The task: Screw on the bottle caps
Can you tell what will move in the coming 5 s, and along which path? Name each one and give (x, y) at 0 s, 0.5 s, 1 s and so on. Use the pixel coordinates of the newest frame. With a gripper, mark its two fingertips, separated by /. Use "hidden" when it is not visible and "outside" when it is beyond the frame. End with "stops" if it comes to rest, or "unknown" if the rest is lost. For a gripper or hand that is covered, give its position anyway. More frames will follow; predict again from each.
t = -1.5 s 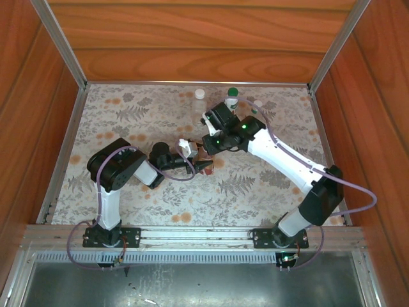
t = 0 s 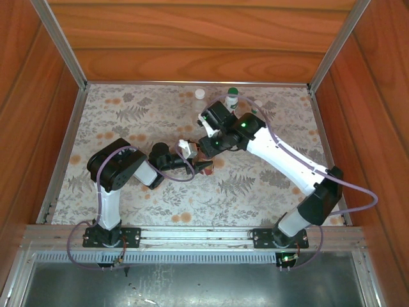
robot's left gripper: (209, 149)/(213, 163) (209, 149)/(213, 163) (209, 149)/(212, 163) (208, 150)/(212, 164) (207, 155)/(210, 170) (208, 156)/(210, 171) (207, 155)/(210, 170) (205, 147)/(210, 162) (205, 152)/(209, 167) stops
robot's right gripper: (203, 150)/(215, 144) (207, 145)/(212, 144) (208, 147)/(210, 146) (207, 156)/(217, 152) (215, 173)/(217, 157) (209, 168)/(208, 157) (207, 165)/(207, 158) (203, 152)/(209, 150) (208, 162)/(219, 148) (210, 168)/(209, 156) (208, 166)/(208, 158)

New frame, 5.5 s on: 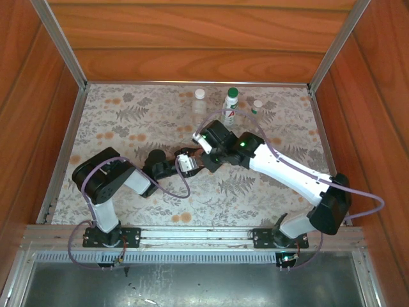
amber tea bottle with red label: (199, 158) (200, 165) (201, 171) (201, 174) (202, 174) (200, 161) (198, 147) (197, 149) (195, 160) (194, 164) (194, 164)
white bottle cap: hidden hidden (203, 160) (203, 163) (203, 166) hidden hidden hidden (201, 152) hidden hidden
robot's left gripper: (203, 151)/(207, 166) (204, 153)/(208, 168) (205, 160)/(207, 175) (207, 164)/(206, 180) (207, 165)/(205, 181) (206, 164)/(205, 180) (201, 137)/(209, 150) (195, 135)/(205, 147) (201, 151)/(205, 167) stops
robot's right gripper: (203, 160)/(208, 156) (200, 161)/(214, 154) (205, 162)/(211, 149) (201, 173)/(201, 162) (201, 170)/(200, 159) (201, 168)/(200, 161) (199, 139)/(204, 135) (201, 138)/(214, 131) (209, 163)/(209, 148) (206, 167)/(203, 155) (205, 165)/(203, 157)

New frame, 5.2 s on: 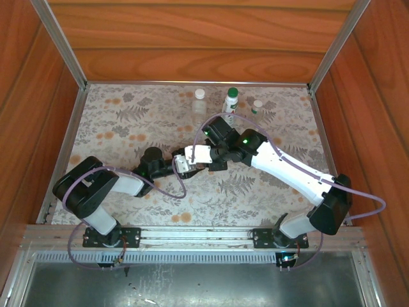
robot's right gripper: (204, 162)/(203, 155) (198, 155)/(204, 153) (204, 165)/(207, 151) (203, 168)/(200, 159) (201, 165)/(201, 158) (195, 162)/(204, 158) (204, 167)/(205, 151) (202, 168)/(199, 155) (200, 166)/(198, 159) (195, 159)/(201, 157) (201, 170)/(205, 155)

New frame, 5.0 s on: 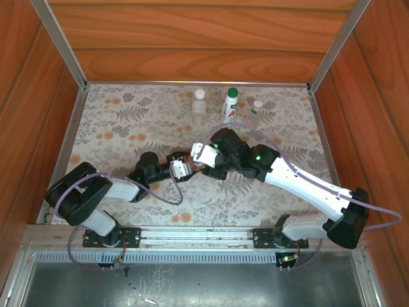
robot's right gripper: (201, 170)/(205, 155) (199, 168)/(198, 160) (199, 167)/(198, 160) (193, 161)/(199, 160) (199, 169)/(206, 155) (198, 168)/(197, 156) (199, 167)/(198, 161) (197, 161)/(203, 159) (196, 161)/(206, 152) (202, 169)/(202, 157) (200, 168)/(199, 158)

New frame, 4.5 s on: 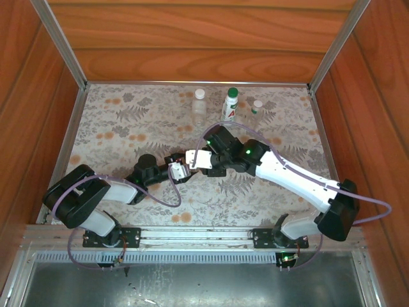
amber tea bottle with red label: (189, 164) (189, 164) (189, 164) (189, 163) (190, 163) (190, 164) (193, 160) (197, 150) (200, 141) stops
white bottle cap: hidden hidden hidden (196, 157) (195, 153) (194, 151) (197, 146) (199, 137) (200, 128) stops
robot's left gripper: (194, 155)/(198, 171) (194, 155)/(198, 171) (194, 155)/(198, 171) (193, 155)/(198, 171) (193, 150)/(199, 165) (193, 151)/(199, 167) (192, 149)/(199, 167) (179, 153)/(191, 172) (164, 147)/(182, 163) (111, 134)/(135, 137) (104, 138)/(126, 136)
robot's right gripper: (202, 169)/(202, 157) (200, 168)/(199, 158) (198, 165)/(200, 158) (195, 165)/(203, 156) (190, 150)/(199, 141) (188, 151)/(193, 145) (190, 151)/(195, 146) (195, 131)/(200, 127) (190, 129)/(204, 119) (243, 131)/(267, 125) (260, 141)/(281, 141)

